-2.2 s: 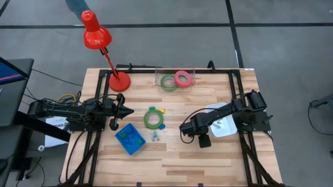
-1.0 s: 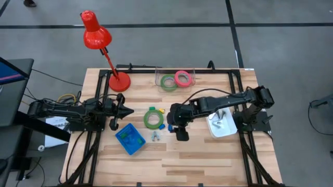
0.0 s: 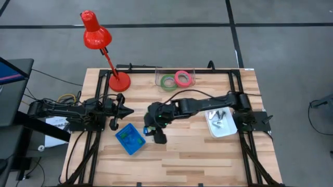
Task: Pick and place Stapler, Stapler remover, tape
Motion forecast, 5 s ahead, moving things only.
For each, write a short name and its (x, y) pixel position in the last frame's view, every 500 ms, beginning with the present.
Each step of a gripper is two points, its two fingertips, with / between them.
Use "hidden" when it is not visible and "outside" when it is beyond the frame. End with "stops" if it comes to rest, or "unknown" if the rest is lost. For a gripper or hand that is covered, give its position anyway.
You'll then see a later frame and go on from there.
blue mini stapler: (146, 131) (140, 136) (133, 140) (130, 143) stops
robot's right gripper: (146, 135)/(145, 129) (133, 142)/(131, 135) (131, 144)/(129, 137) (131, 143)/(129, 135) (132, 142)/(130, 132) (135, 142)/(133, 133) (137, 131)/(136, 122) (143, 116)/(143, 107) (159, 106)/(160, 97) (170, 110)/(170, 101) (183, 113)/(183, 108)

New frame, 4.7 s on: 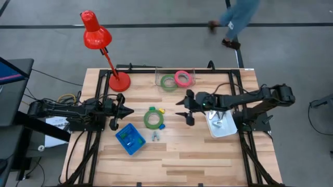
robot's right gripper: (175, 113)/(175, 105) (188, 112)/(188, 110) (197, 118)/(197, 118) (202, 120)/(202, 120) (204, 113)/(204, 113) (205, 111)/(205, 111) (207, 110)/(207, 110) (209, 111)/(209, 111) stops

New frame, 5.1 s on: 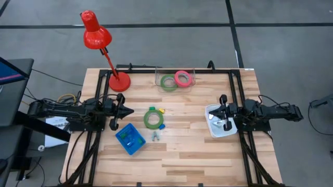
robot's left gripper: (134, 111)/(133, 111) (134, 111)/(133, 111) (133, 111)/(133, 111) (133, 112)/(133, 112) (134, 111)/(134, 111) (136, 108)/(136, 108) (138, 99)/(137, 104) (137, 94)/(137, 103) (141, 98)/(142, 107) (141, 100)/(143, 108) (143, 99)/(145, 106)

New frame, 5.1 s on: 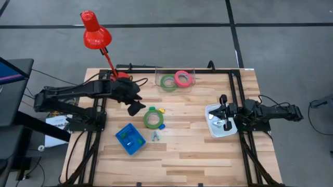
green tape roll: (153, 119) (153, 119) (153, 119) (153, 119) (153, 119) (153, 119) (153, 119) (154, 119) (155, 114) (160, 100) (165, 84)
robot's left gripper: (143, 100)/(146, 107) (142, 105)/(146, 111) (141, 110)/(147, 115) (141, 110)/(147, 115) (144, 111)/(151, 116) (146, 113)/(152, 118) (146, 115)/(150, 118) (148, 113)/(150, 115) (150, 110)/(152, 112) (156, 93)/(158, 95) (161, 75)/(163, 78)

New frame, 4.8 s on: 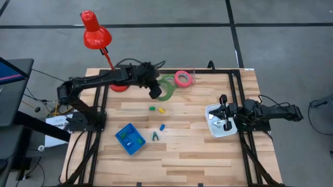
green tape roll: (163, 90) (168, 75) (169, 72) (169, 70) (166, 71) stops
robot's left gripper: (159, 82)/(160, 85) (165, 67)/(166, 69) (168, 62)/(170, 64) (167, 60)/(169, 64) (167, 62)/(171, 71) (163, 60)/(168, 70) (159, 66)/(163, 75) (159, 72)/(163, 81) (155, 94)/(156, 103) (153, 99)/(153, 108) (154, 103)/(153, 112)

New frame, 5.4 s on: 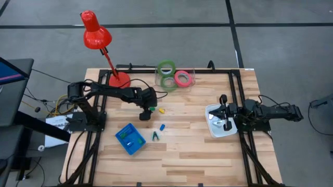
green mini stapler: (152, 109) (152, 109) (152, 109) (152, 109) (153, 109) (147, 116) (139, 123) (133, 130) (132, 132) (133, 136) (135, 138)
robot's left gripper: (153, 105)/(153, 113) (153, 107)/(153, 111) (153, 108)/(153, 110) (153, 108)/(153, 110) (154, 108)/(154, 110) (153, 116)/(152, 118) (139, 123)/(139, 125) (133, 131)/(132, 133) (132, 134)/(130, 136) (133, 132)/(129, 138) (134, 131)/(129, 138)

